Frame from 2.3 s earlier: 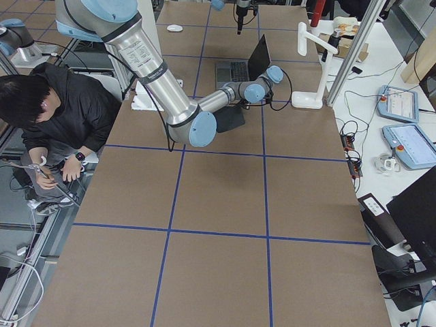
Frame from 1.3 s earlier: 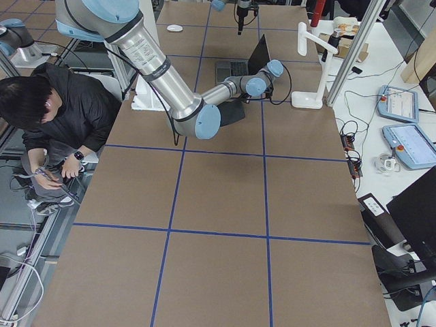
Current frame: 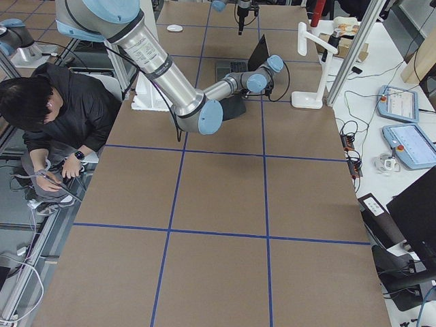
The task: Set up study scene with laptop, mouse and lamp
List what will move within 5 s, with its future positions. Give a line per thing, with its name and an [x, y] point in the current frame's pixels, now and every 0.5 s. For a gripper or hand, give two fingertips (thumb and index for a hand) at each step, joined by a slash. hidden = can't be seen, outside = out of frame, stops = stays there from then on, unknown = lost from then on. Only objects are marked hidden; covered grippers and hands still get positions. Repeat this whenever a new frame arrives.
hand on the left: [58, 181]/[62, 187] [58, 181]/[61, 188] [57, 182]/[60, 188] [60, 181]/[63, 187] [64, 179]/[68, 184] stops
robot's left gripper: [240, 26]/[239, 33] [240, 26]/[239, 33] [240, 26]/[239, 33] [240, 26]/[240, 34] [240, 27]/[240, 34] [242, 26]/[241, 33] [232, 18]/[232, 25] [219, 12]/[219, 18] [207, 6]/[207, 12] [200, 8]/[201, 15] [194, 17]/[194, 24]
robot's right gripper: [239, 95]/[239, 95] [239, 97]/[239, 97] [239, 97]/[239, 98] [242, 92]/[241, 103] [247, 90]/[247, 103] [256, 92]/[255, 105] [265, 105]/[263, 119] [272, 117]/[270, 132] [272, 128]/[270, 144] [267, 129]/[266, 145] [267, 130]/[266, 146]

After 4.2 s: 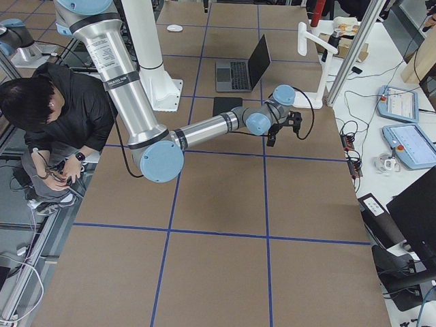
robot's left gripper: [203, 5]/[204, 11] [197, 14]/[198, 21] [192, 17]/[192, 24] [186, 18]/[186, 26] [181, 20]/[180, 27] [179, 19]/[177, 26] [177, 19]/[175, 26] [174, 22]/[172, 29] stops
robot's right gripper: [269, 129]/[268, 145] [267, 129]/[266, 146] [266, 131]/[265, 147] [263, 132]/[262, 148] [263, 132]/[262, 148] [260, 132]/[260, 148] [260, 132]/[259, 147] stops

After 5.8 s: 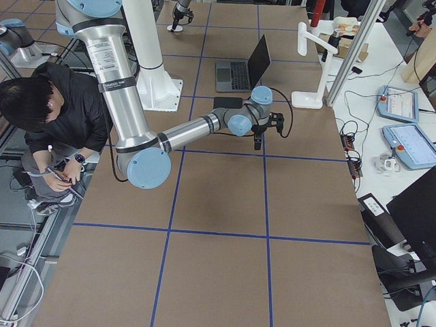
white computer mouse: [175, 28] [174, 27] [173, 26] [173, 26] [174, 33] [176, 40] [180, 44] [184, 46] [189, 50] [198, 59] [210, 73]
hand on the left: [67, 179]/[72, 184] [66, 180]/[70, 185] [65, 181]/[68, 186] [64, 181]/[67, 187] [63, 182]/[66, 188] stops
robot's left gripper: [173, 24]/[171, 30] [172, 24]/[171, 29] [172, 22]/[171, 26] [169, 23]/[169, 26] [168, 27]/[168, 29] [171, 38]/[171, 41] [176, 46]/[177, 49] [180, 44]/[182, 48] [187, 50]/[189, 55] [199, 62]/[201, 67] [209, 74]/[210, 79]
robot's right gripper: [257, 134]/[257, 149] [256, 134]/[256, 149] [255, 134]/[255, 149] [254, 135]/[254, 150] [253, 136]/[252, 151] [251, 138]/[251, 153] [251, 141]/[251, 156] [251, 143]/[251, 157] [251, 145]/[251, 159] [254, 147]/[254, 162] [262, 152]/[260, 167]

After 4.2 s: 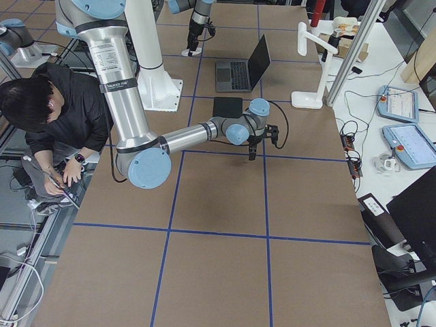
white computer mouse: [191, 52] [203, 66] [215, 80] [223, 90] [227, 95] [231, 100] [232, 103] stops
robot's left gripper: [192, 55]/[194, 60] [203, 68]/[205, 73] [213, 79]/[214, 84] [222, 87]/[222, 93] [227, 92]/[227, 99] [229, 97]/[229, 105] [228, 100]/[228, 108] [227, 101]/[227, 109] [228, 99]/[228, 109] [235, 87]/[235, 97] [236, 66]/[235, 74]
robot's right gripper: [252, 145]/[251, 160] [258, 149]/[256, 164] [263, 156]/[262, 172] [262, 167]/[263, 184] [261, 170]/[261, 188] [260, 171]/[260, 189] [260, 171]/[260, 189] [260, 171]/[260, 189] [260, 171]/[260, 189] [264, 173]/[263, 191] [267, 174]/[265, 192]

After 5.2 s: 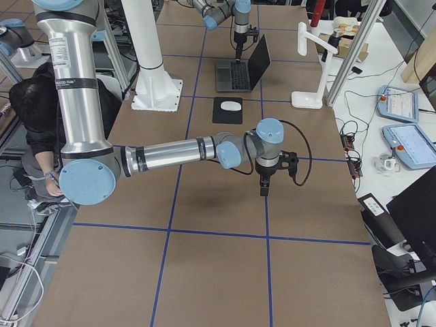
robot's left gripper: [239, 56]/[237, 64] [248, 33]/[245, 41] [256, 11]/[252, 18] outside/[250, 4] outside outside stops
robot's right gripper: [265, 175]/[264, 194] [258, 183]/[259, 204] [252, 188]/[252, 209] [247, 188]/[244, 210] [242, 193]/[237, 215] [237, 197]/[232, 219] [233, 203]/[228, 226] [229, 211]/[225, 235] [230, 213]/[227, 237] stops

